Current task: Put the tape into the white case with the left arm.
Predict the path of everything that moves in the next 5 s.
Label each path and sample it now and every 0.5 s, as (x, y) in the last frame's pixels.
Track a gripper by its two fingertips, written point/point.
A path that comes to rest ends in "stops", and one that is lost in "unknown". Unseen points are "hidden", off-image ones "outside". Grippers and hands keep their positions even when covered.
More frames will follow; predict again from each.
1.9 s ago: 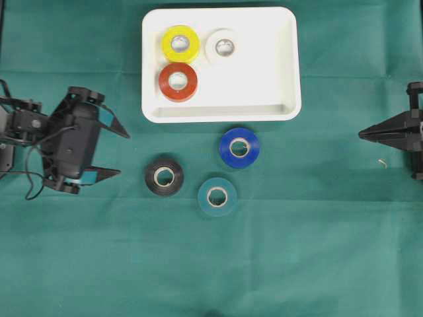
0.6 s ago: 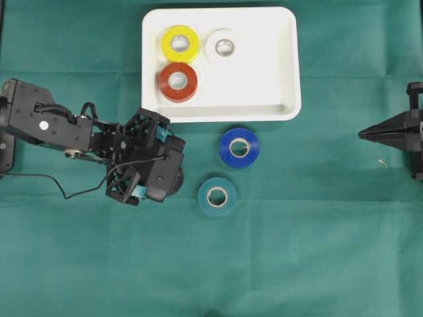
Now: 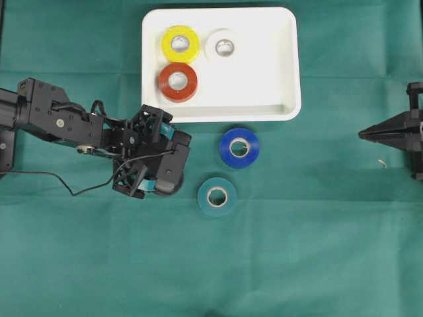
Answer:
black tape roll: (164, 176) (164, 175) (163, 177) (167, 178) (183, 153) (206, 109) (221, 90) (226, 88) (229, 89) stops
left gripper: (172, 158)/(162, 190) (170, 160)/(163, 183) (168, 165)/(162, 181) (171, 166)/(165, 182) (187, 141)/(181, 157) (209, 97)/(205, 114) (222, 78)/(219, 94) (226, 71)/(222, 94) (228, 65)/(221, 97) (211, 70)/(204, 104) (186, 89)/(179, 125)

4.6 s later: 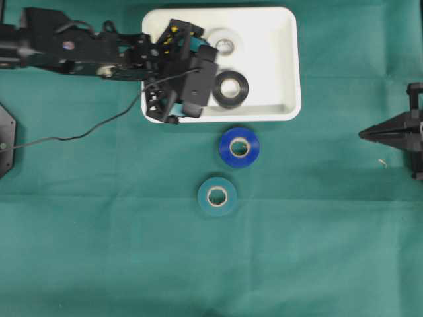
left gripper: (207, 71)/(200, 106) (181, 93)/(174, 129) (156, 111)/(148, 147) (134, 116)/(127, 152) (136, 123)/(127, 159) (154, 146)/(143, 182) (177, 175)/(163, 209) (201, 195)/(185, 228) (213, 197)/(198, 229) (218, 194)/(204, 224) (219, 193)/(207, 218)

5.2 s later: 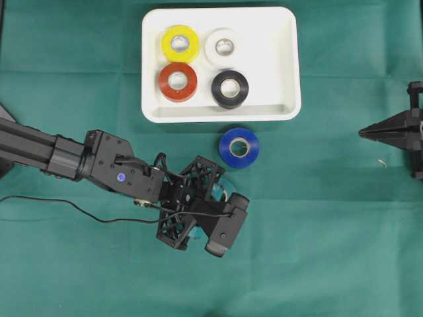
teal tape roll: (217, 197) (217, 197) (212, 191) (224, 134) (235, 77) (257, 65) (262, 64) stops
left gripper: (217, 197)/(209, 216) (217, 200)/(210, 215) (212, 195)/(206, 210) (224, 137)/(219, 152) (236, 80)/(233, 96) (256, 68)/(253, 85) (254, 63)/(251, 86) (249, 60)/(243, 91) (230, 67)/(223, 102) (195, 90)/(188, 126) (160, 112)/(153, 147)

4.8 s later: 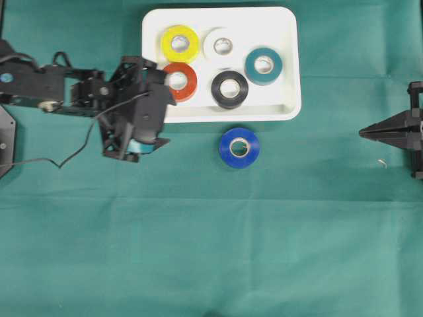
left gripper: (176, 104)/(170, 140) (139, 121)/(131, 157) (138, 124)/(129, 160) (136, 127)/(127, 163) (153, 141)/(142, 176) (187, 158)/(175, 192) (221, 166)/(210, 200) (243, 158)/(233, 191) (246, 148)/(237, 181) (242, 141)/(235, 174) (240, 145)/(234, 170)

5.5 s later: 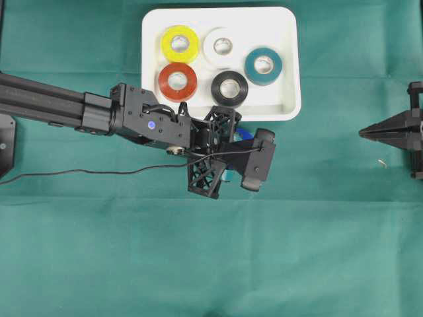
blue tape roll: (239, 148) (235, 160) (242, 137) (260, 103) (268, 85) (268, 92) stops
left gripper: (239, 151)/(235, 166) (235, 163)/(231, 179) (242, 140)/(238, 157) (260, 106)/(257, 122) (267, 87)/(264, 104) (268, 79)/(264, 114) (268, 78)/(263, 112) (241, 99)/(235, 134) (213, 116)/(208, 151) (196, 121)/(193, 155) (196, 118)/(193, 153)

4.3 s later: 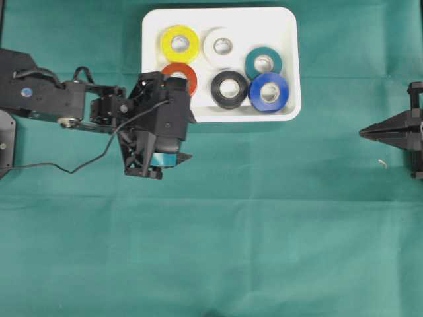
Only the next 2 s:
left gripper: (196, 122)/(192, 156) (196, 119)/(193, 154) (195, 118)/(193, 153) (173, 114)/(170, 150) (146, 112)/(143, 149)

